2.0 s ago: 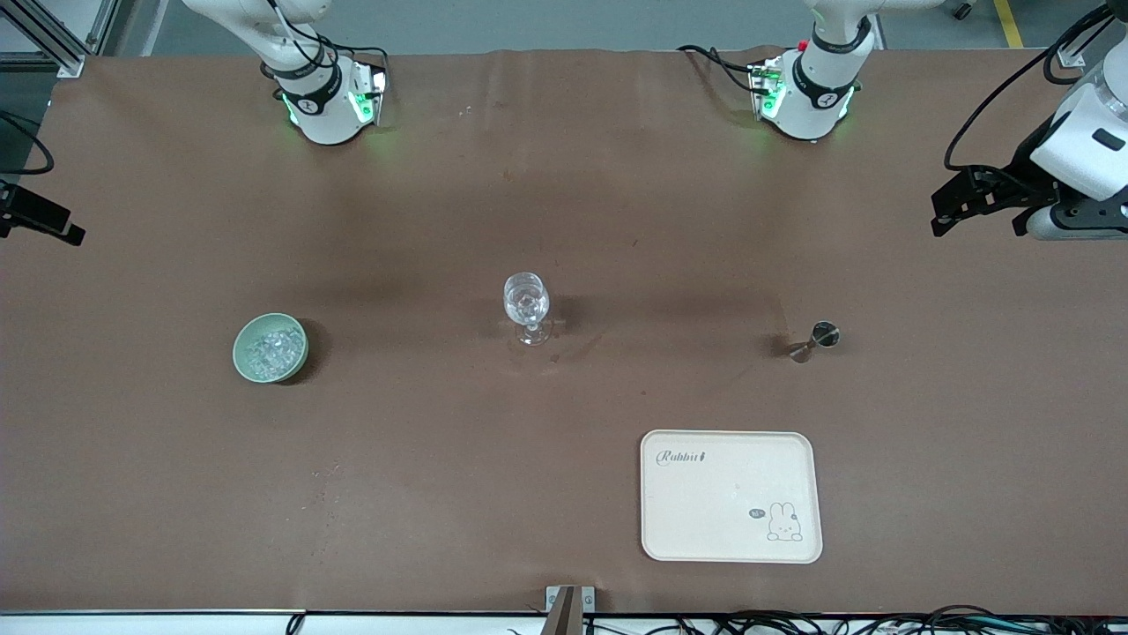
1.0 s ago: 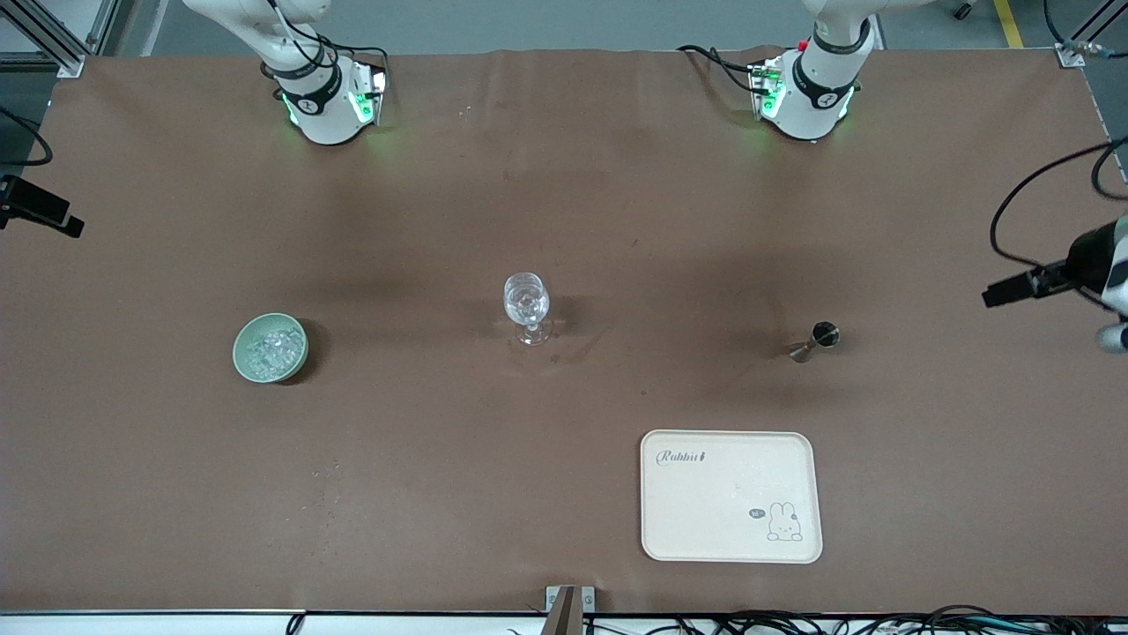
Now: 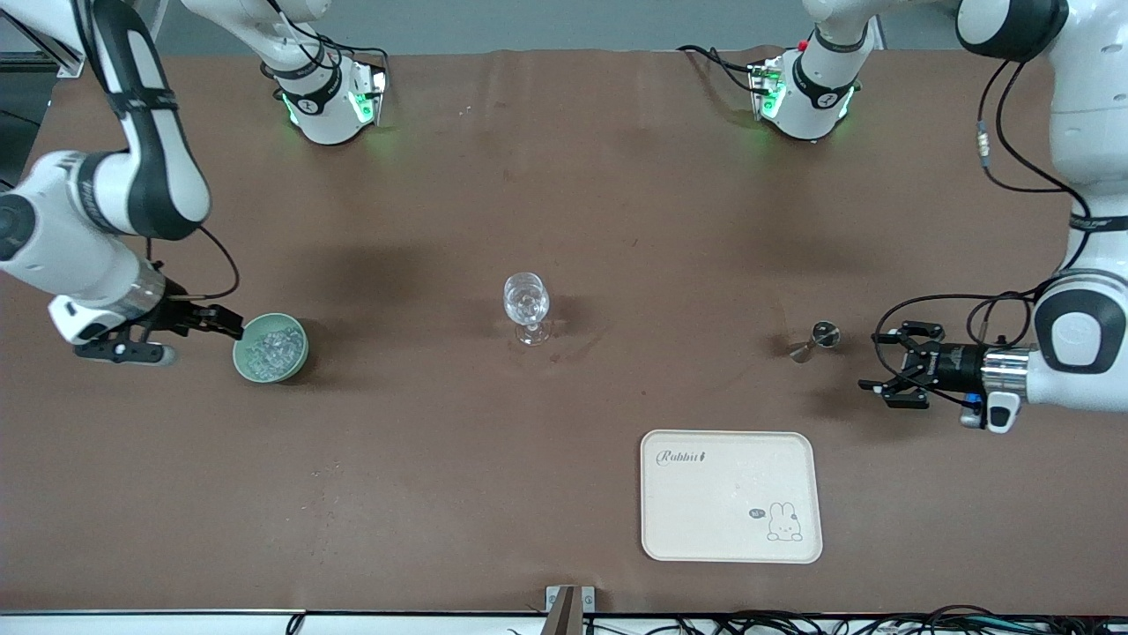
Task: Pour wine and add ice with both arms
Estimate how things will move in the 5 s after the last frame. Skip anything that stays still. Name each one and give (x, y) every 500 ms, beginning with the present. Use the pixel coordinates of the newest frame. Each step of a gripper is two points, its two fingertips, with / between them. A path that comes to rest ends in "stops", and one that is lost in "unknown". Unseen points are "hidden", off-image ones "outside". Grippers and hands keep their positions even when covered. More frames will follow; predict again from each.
metal jigger: (814, 342) (814, 342) (814, 342) (813, 342) (805, 343) (793, 345) (755, 347) (687, 338) (633, 309) (626, 301) (602, 286)
clear ice cube: (275, 347) (275, 347) (275, 347) (275, 347) (275, 347) (275, 347) (275, 347) (275, 347) (270, 347) (239, 344) (136, 327)
robot's left gripper: (860, 383)/(871, 340) (823, 377)/(832, 338) (809, 364)/(817, 335) (804, 357)/(810, 337) (803, 351)/(806, 339) (801, 350)/(804, 340) (753, 355)/(756, 345) (676, 349)/(680, 337) (626, 319)/(630, 307) (627, 317)/(631, 305) (607, 304)/(611, 291)
robot's right gripper: (187, 330)/(237, 334) (232, 339)/(277, 343) (247, 341)/(283, 346) (256, 336)/(284, 339) (261, 331)/(289, 335) (266, 332)/(289, 335) (268, 329)/(290, 332) (268, 331)/(288, 334) (272, 332)/(284, 333) (246, 333)/(257, 335) (151, 320)/(164, 323)

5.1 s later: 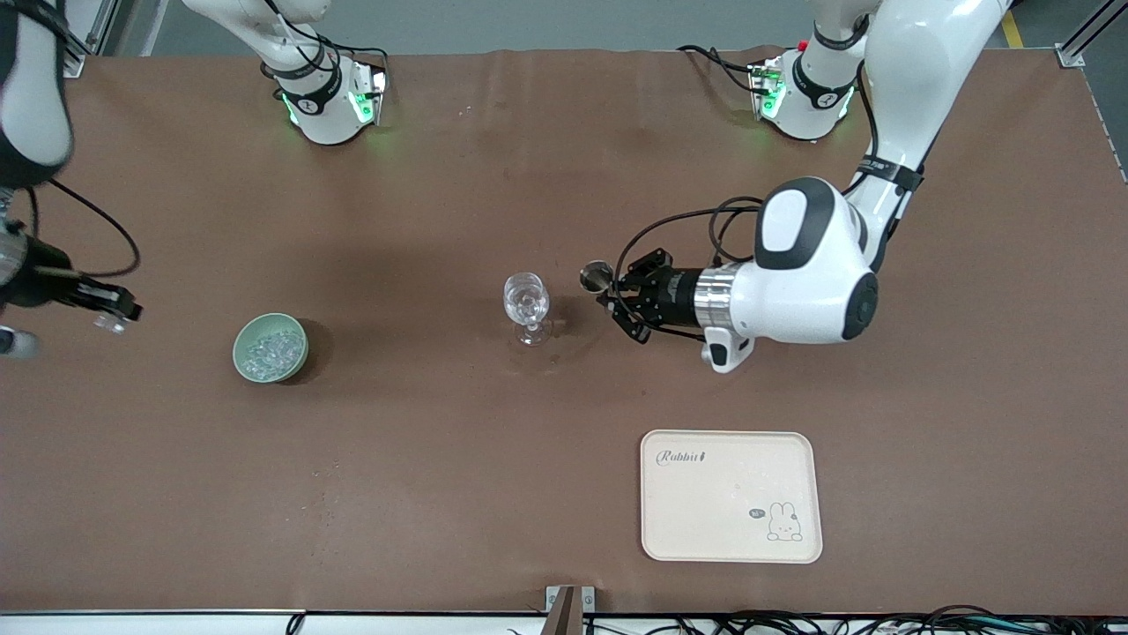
metal jigger: (596, 282) (562, 271) (557, 273) (555, 275) (553, 276) (551, 283) (548, 288) (543, 288) (604, 332) (694, 392) (777, 449)
clear ice cube: (111, 323) (34, 237) (33, 224) (36, 225) (38, 227) (39, 228) (39, 228) (39, 228) (94, 229) (245, 244) (427, 266)
robot's left gripper: (600, 299)/(605, 287) (571, 288)/(575, 276) (571, 293)/(575, 281) (569, 291)/(573, 279) (566, 293)/(569, 281) (571, 303)/(573, 292) (566, 306)/(569, 295) (556, 298)/(558, 287) (608, 344)/(609, 330) (721, 426)/(719, 412) (791, 471)/(786, 458)
robot's right gripper: (123, 309)/(137, 312) (47, 220)/(64, 224) (52, 212)/(69, 215) (56, 213)/(73, 216) (56, 214)/(73, 217) (57, 215)/(74, 218) (57, 215)/(74, 218) (56, 218)/(73, 220) (91, 219)/(109, 221) (264, 220)/(280, 221) (442, 263)/(457, 264)

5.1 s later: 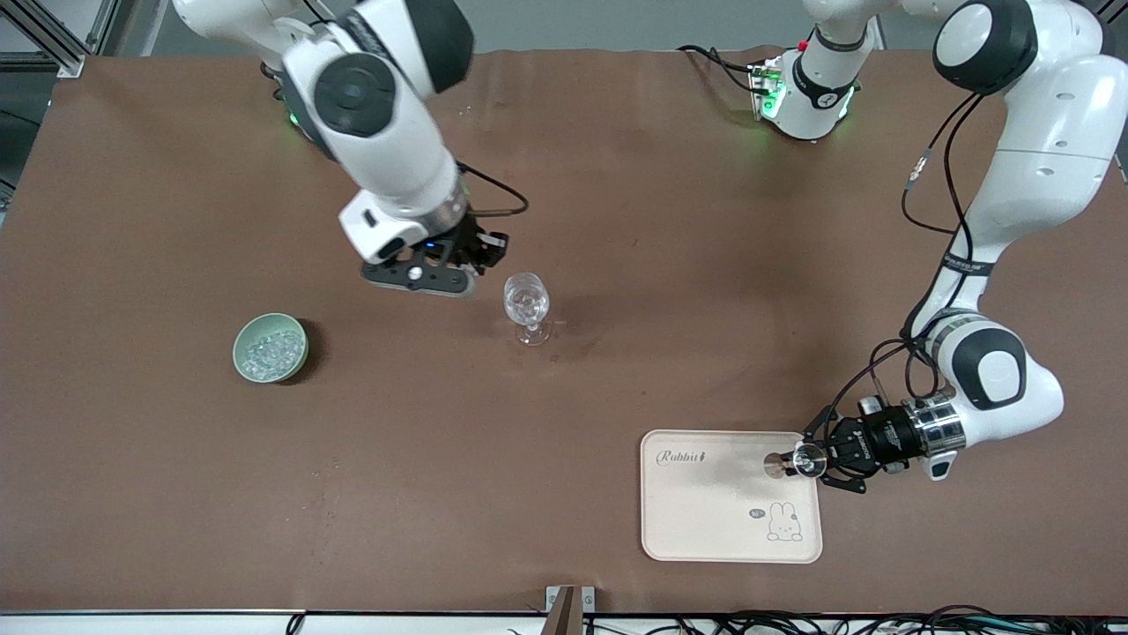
clear ice cube: (471, 272) (520, 286) (526, 294) stops
robot's left gripper: (788, 473)/(783, 460) (791, 479)/(786, 467) (784, 480)/(779, 469) (785, 482)/(778, 466) (798, 496)/(778, 453) (822, 495)/(803, 444) (833, 489)/(819, 436) (849, 470)/(846, 416) (854, 428)/(880, 382) (902, 362)/(956, 334) (921, 282)/(996, 271)
robot's right gripper: (465, 265)/(479, 267) (505, 270)/(519, 273) (517, 275)/(530, 278) (521, 275)/(534, 278) (518, 279)/(530, 282) (517, 281)/(530, 283) (509, 278)/(538, 285) (447, 288)/(504, 303) (201, 250)/(270, 271) (11, 233)/(89, 248) (11, 225)/(86, 239)

